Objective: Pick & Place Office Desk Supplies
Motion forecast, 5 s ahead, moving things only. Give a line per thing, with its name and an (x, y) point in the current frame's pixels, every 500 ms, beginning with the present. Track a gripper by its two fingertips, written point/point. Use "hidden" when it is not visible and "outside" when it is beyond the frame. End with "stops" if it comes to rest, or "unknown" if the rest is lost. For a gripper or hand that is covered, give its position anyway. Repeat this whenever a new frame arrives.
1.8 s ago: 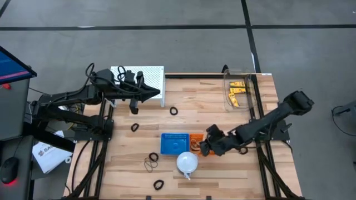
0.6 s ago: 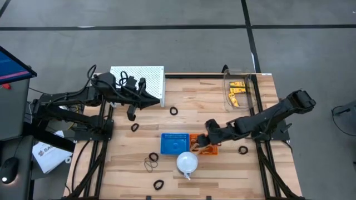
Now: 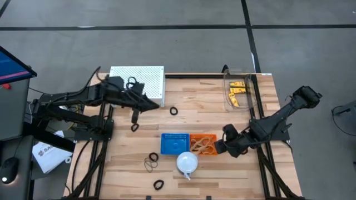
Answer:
thin brown rubber band: (150, 164) (150, 164) (150, 164) (150, 164) (150, 164) (150, 164) (147, 159) (139, 138) (148, 120) (163, 103) (179, 103)
robot's left gripper: (159, 107)/(159, 107) (135, 141)/(135, 143) (128, 169)/(127, 174) (139, 168)/(137, 176) (147, 156)/(147, 164) (147, 157)/(148, 163) (143, 159)/(144, 159) (137, 147)/(137, 147) (150, 115)/(150, 115) (162, 98)/(162, 98) (179, 99)/(179, 99)
robot's right gripper: (215, 147)/(220, 146) (214, 144)/(220, 143) (215, 137)/(219, 136) (216, 130)/(219, 129) (215, 128)/(219, 127) (215, 128)/(219, 126) (214, 128)/(218, 126) (213, 125)/(216, 123) (208, 117)/(210, 114) (204, 99)/(207, 93) (198, 94)/(200, 88)

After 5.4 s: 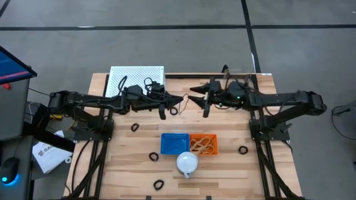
thin brown rubber band: (183, 104) (183, 104) (184, 105) (187, 106) (194, 110) (200, 122) (206, 136) (209, 142) (207, 144) (204, 145) (202, 146)
robot's left gripper: (184, 99)/(184, 99) (183, 100)/(183, 100) (183, 104)/(183, 104) (182, 115)/(182, 115) (171, 96)/(171, 101) (164, 91)/(164, 97) (165, 96)/(164, 102) (165, 97)/(164, 103) stops
robot's right gripper: (188, 96)/(190, 89) (181, 95)/(183, 89) (186, 91)/(186, 91) (190, 93)/(190, 93) (193, 109)/(193, 109) (201, 122)/(201, 122) (205, 131)/(205, 131) (208, 137)/(208, 137) (209, 140)/(209, 140) (207, 140)/(207, 140) (204, 143)/(206, 141)

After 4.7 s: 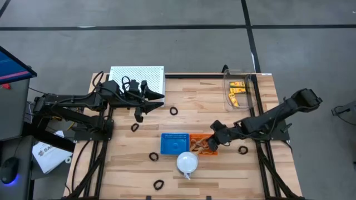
black hair tie: (135, 127) (135, 127) (135, 127) hidden hidden hidden hidden (156, 128) (165, 135) (169, 143) (169, 144)
robot's left gripper: (165, 97)/(164, 103) (165, 99)/(164, 105) (159, 113)/(159, 119) (132, 128)/(135, 131) (128, 126)/(133, 128) (129, 126)/(134, 128) (133, 127)/(134, 128) (155, 127)/(155, 127) (166, 135)/(166, 135) (167, 138)/(168, 140) (160, 153)/(160, 156)
robot's right gripper: (206, 141)/(206, 140) (203, 143)/(206, 140) (200, 136)/(203, 134) (200, 126)/(203, 124) (201, 123)/(203, 121) (201, 124)/(203, 122) (201, 124)/(203, 122) (201, 124)/(203, 122) (201, 126)/(203, 124) stops

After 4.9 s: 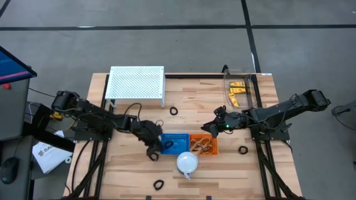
black hair tie: (154, 157) (154, 157) (154, 157) (154, 157) (155, 158) (154, 158) (153, 152) (160, 140) (166, 140) (169, 143) (172, 146)
robot's left gripper: (163, 149)/(163, 152) (157, 157)/(157, 160) (152, 154)/(153, 157) (154, 159)/(154, 162) (156, 161)/(156, 164) (154, 162)/(154, 162) (151, 156)/(151, 156) (160, 140)/(160, 140) (163, 144)/(163, 144) (165, 146)/(165, 147) (162, 148)/(161, 151)

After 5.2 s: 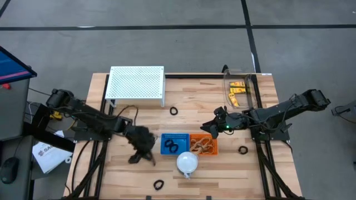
black hair tie: (159, 184) (159, 184) (159, 184) (159, 184) (159, 184) (159, 184) (160, 184) (161, 185) (161, 186) (159, 183) (153, 172)
robot's left gripper: (152, 159)/(150, 162) (139, 187)/(137, 190) (145, 188)/(143, 191) (154, 184)/(152, 187) (161, 186)/(159, 189) (157, 191)/(155, 195) (159, 189)/(156, 193) (160, 188)/(158, 194) (160, 188)/(160, 189) (158, 186)/(158, 186) (151, 172)/(151, 172)
robot's right gripper: (200, 128)/(203, 125) (200, 128)/(203, 125) (200, 129)/(203, 126) (202, 130)/(204, 127) (205, 131)/(206, 128) (205, 132)/(207, 129) (205, 132)/(207, 128) (206, 134)/(207, 131) (206, 134)/(207, 131) (204, 131)/(206, 128) (202, 126)/(204, 122)

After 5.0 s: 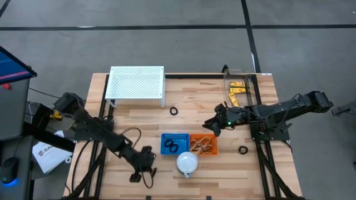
black hair tie: (153, 172) (158, 161) (163, 150) (168, 139) stops
black hair tie: (243, 150) (243, 150) (243, 150) (243, 150) hidden hidden hidden hidden (215, 128) (185, 132) (182, 138)
robot's left gripper: (151, 172)/(151, 172) (162, 144)/(162, 144) (168, 138)/(168, 138) (167, 132)/(166, 136) (161, 123)/(161, 127) (161, 123)/(161, 127) (161, 123)/(161, 127) (161, 123)/(161, 127) (158, 125)/(158, 129) stops
robot's right gripper: (202, 126)/(204, 122) (202, 121)/(204, 118) (201, 121)/(204, 118) (205, 126)/(208, 124) (232, 144)/(237, 144) (237, 151)/(241, 151) (238, 153)/(242, 152) (235, 150)/(235, 150) (213, 131)/(214, 131) (185, 136)/(185, 136) (181, 142)/(182, 141)

